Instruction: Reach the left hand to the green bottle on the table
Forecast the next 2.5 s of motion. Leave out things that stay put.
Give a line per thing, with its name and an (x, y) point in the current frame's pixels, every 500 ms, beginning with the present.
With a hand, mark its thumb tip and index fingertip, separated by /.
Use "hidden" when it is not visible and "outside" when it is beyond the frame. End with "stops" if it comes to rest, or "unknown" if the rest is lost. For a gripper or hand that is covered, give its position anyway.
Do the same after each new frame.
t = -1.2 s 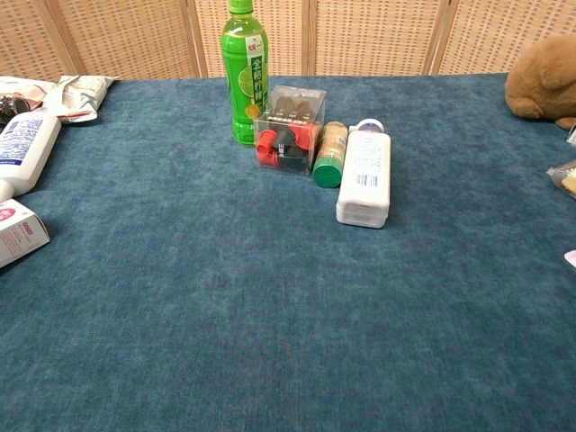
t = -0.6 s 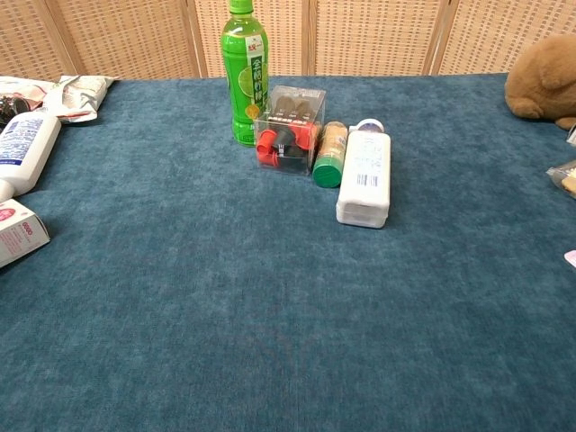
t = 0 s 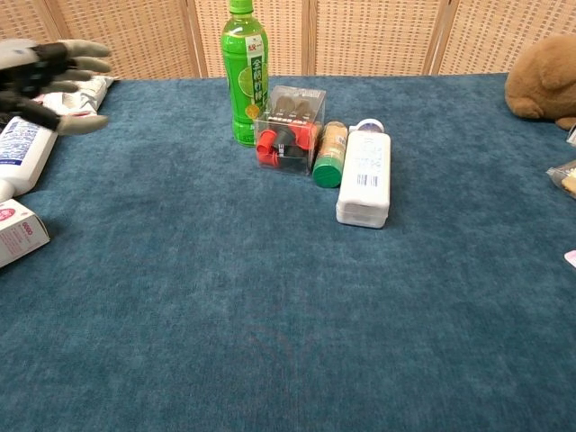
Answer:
green drink bottle: (246, 75) (246, 75) (250, 75) (239, 62) (195, 31) (159, 5)
five-fingered robot hand: (106, 121)/(110, 51) (216, 91)/(208, 41) (263, 69)/(251, 33) (272, 73)/(263, 41) outside outside

